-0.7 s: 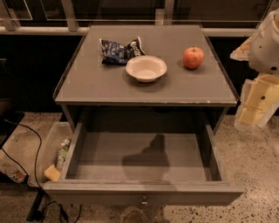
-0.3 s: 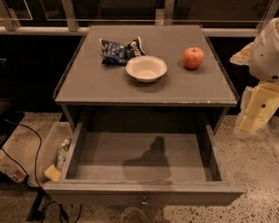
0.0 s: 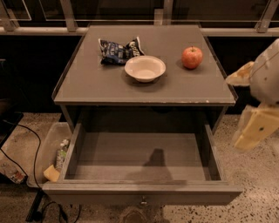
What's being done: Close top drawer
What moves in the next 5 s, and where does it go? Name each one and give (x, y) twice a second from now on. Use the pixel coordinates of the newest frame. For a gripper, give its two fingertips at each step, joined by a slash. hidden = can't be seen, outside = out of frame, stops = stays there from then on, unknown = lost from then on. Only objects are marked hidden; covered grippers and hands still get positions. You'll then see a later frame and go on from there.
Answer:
robot gripper with yellow fingers: (226, 81)/(238, 148) (219, 141)/(224, 175) (216, 167)/(218, 182) (214, 180)/(215, 186) (209, 201)/(210, 206) (204, 205)/(205, 210) (200, 208)/(200, 214) (196, 209)/(196, 214) (192, 202)/(192, 207) (190, 197)/(189, 205) (191, 195)/(188, 212)

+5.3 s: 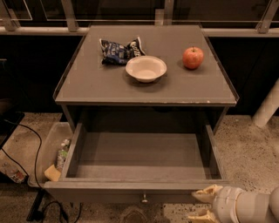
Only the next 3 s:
gray top drawer: (144, 157) (144, 144) (144, 137) (144, 134) (144, 132) stops
robot gripper with yellow fingers: (192, 194)/(188, 217) (192, 173)/(187, 214) (179, 162)/(171, 186) (176, 158)/(173, 166) (175, 155)/(173, 161) (176, 154)/(171, 164) (176, 152)/(170, 166)

